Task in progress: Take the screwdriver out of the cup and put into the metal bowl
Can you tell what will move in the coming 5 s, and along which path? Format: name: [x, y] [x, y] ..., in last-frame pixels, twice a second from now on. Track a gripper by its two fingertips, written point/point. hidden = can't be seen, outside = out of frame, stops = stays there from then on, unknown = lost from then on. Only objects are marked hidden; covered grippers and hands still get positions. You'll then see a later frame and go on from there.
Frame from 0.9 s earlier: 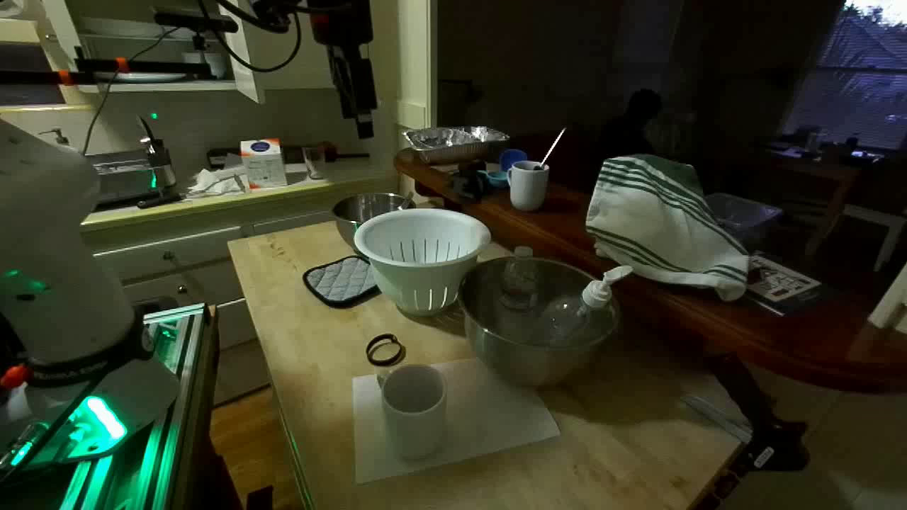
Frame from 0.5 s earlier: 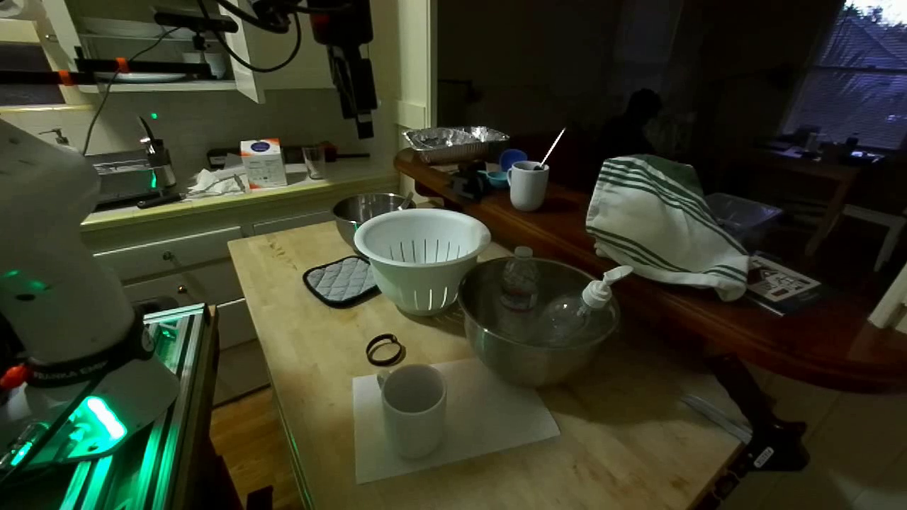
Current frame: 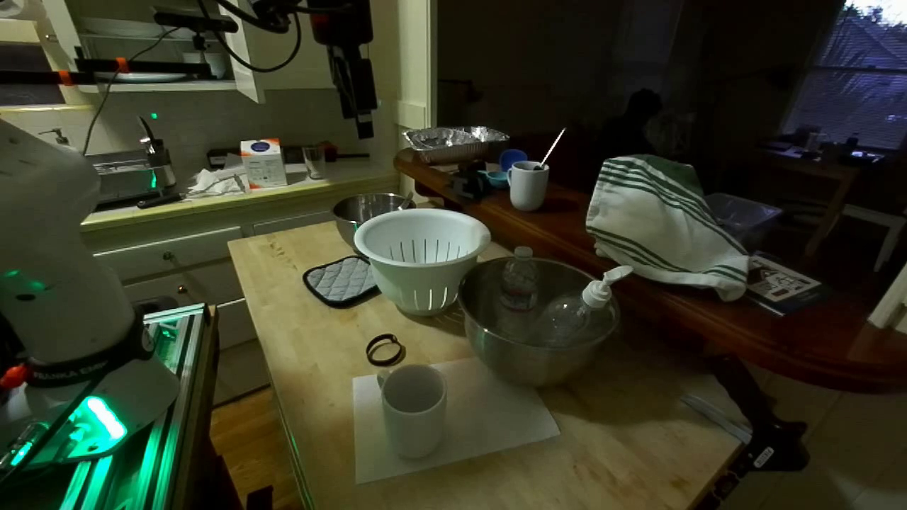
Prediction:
gripper: [366, 139]/[351, 121] [370, 137]/[354, 120] [424, 94]/[402, 92] [470, 75]/[443, 70] [507, 79]/[480, 67] [512, 87]/[485, 75] [542, 146]/[513, 135] [539, 160]/[512, 148] [547, 161]/[522, 152] [543, 164]/[521, 157] [540, 167]/[523, 161]

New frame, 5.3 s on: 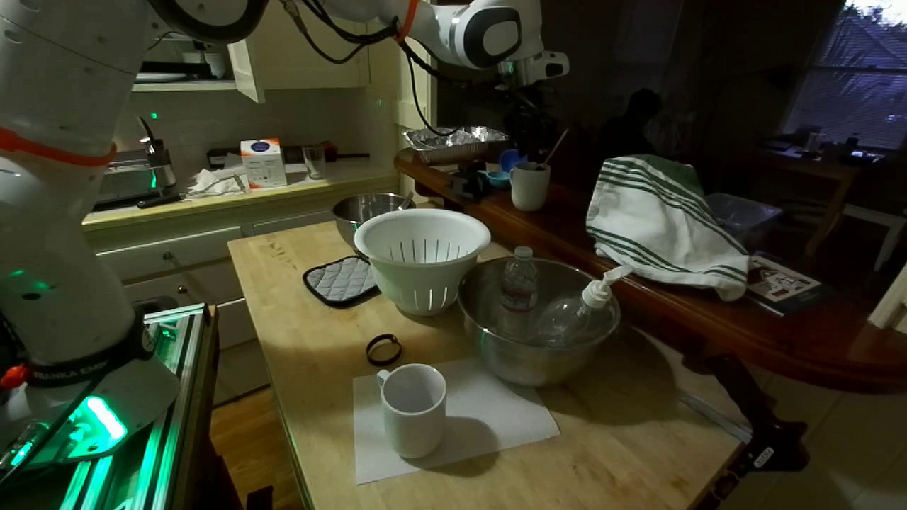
yellow and black screwdriver: [546, 162] [546, 162] [543, 162] [544, 162] [544, 162] [540, 158] [536, 142] [530, 110] [495, 105] [443, 131] [420, 153]
gripper: [541, 163]/[524, 157] [544, 162]/[530, 157] [545, 167]/[532, 163] [544, 174]/[533, 170] [543, 179]/[535, 176] [540, 175]/[532, 172] [538, 156]/[529, 154] [540, 118]/[530, 117] [502, 105]/[493, 106] [434, 135]/[426, 135] [395, 163]/[388, 162]

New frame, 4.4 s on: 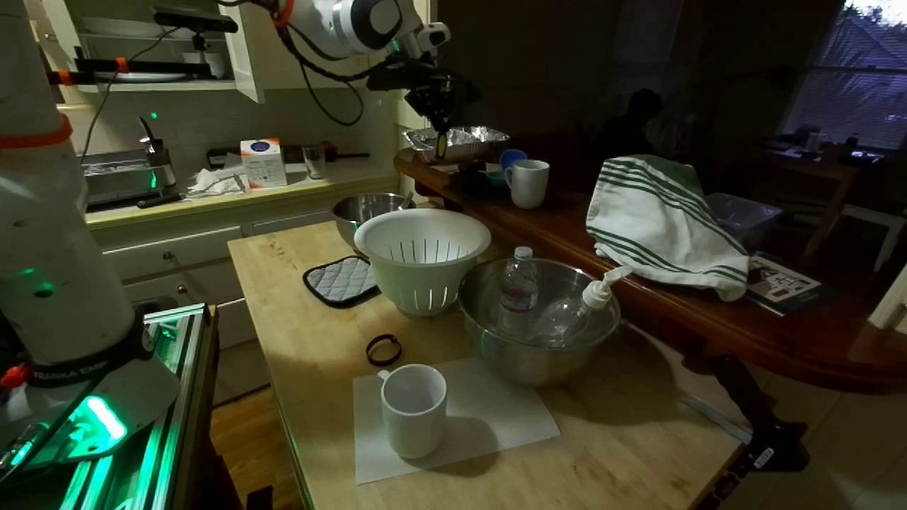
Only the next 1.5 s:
yellow and black screwdriver: [448, 126] [425, 149] [402, 171] [380, 193]
gripper: [448, 130]/[439, 130] [396, 159]/[389, 158] [404, 179]/[396, 177] [387, 193]/[378, 190]

